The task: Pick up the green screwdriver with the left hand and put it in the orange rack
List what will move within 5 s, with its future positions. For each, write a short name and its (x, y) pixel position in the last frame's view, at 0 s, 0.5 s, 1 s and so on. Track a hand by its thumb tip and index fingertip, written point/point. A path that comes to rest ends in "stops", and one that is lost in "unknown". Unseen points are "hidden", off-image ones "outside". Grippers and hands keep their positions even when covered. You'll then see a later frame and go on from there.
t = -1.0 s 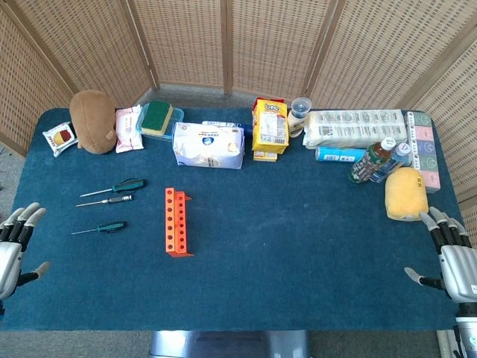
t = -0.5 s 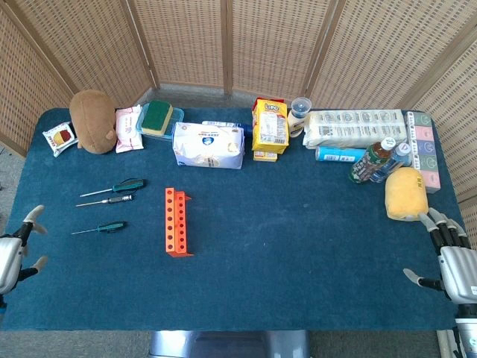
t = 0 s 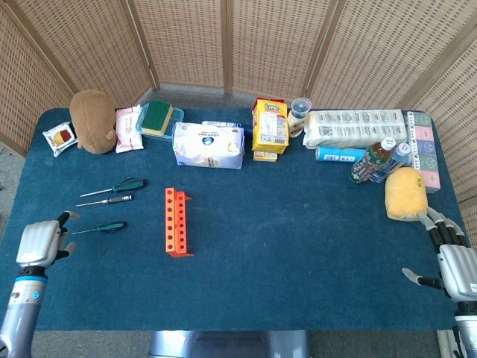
small green screwdriver: (104, 227) (104, 227) (104, 227) (104, 227) (103, 227) (102, 226) (102, 225) (107, 229) (112, 237) (135, 256) (145, 256)
left robot hand: (74, 244)/(78, 217) (101, 236)/(104, 213) (110, 235)/(114, 215) (117, 235)/(121, 219) (117, 234)/(122, 222) (115, 233)/(120, 222) (114, 233)/(120, 223) (118, 235)/(125, 225) (118, 243)/(124, 231) (133, 264)/(137, 250) (142, 263)/(146, 250)

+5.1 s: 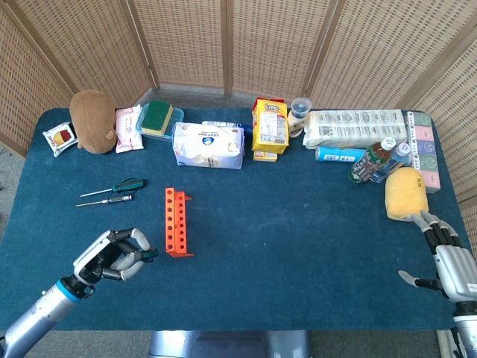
small green screwdriver: (147, 255) (151, 248) (156, 248) (157, 248) (158, 246) (164, 244) (168, 243) (169, 243) stops
left robot hand: (143, 262)/(148, 249) (147, 254)/(152, 242) (151, 254)/(156, 242) (152, 254)/(157, 241) (154, 252)/(159, 239) (160, 249)/(166, 236) (165, 248)/(170, 235) (165, 248)/(175, 231) (163, 247)/(173, 215) (163, 255)/(164, 205) (158, 262)/(159, 202)

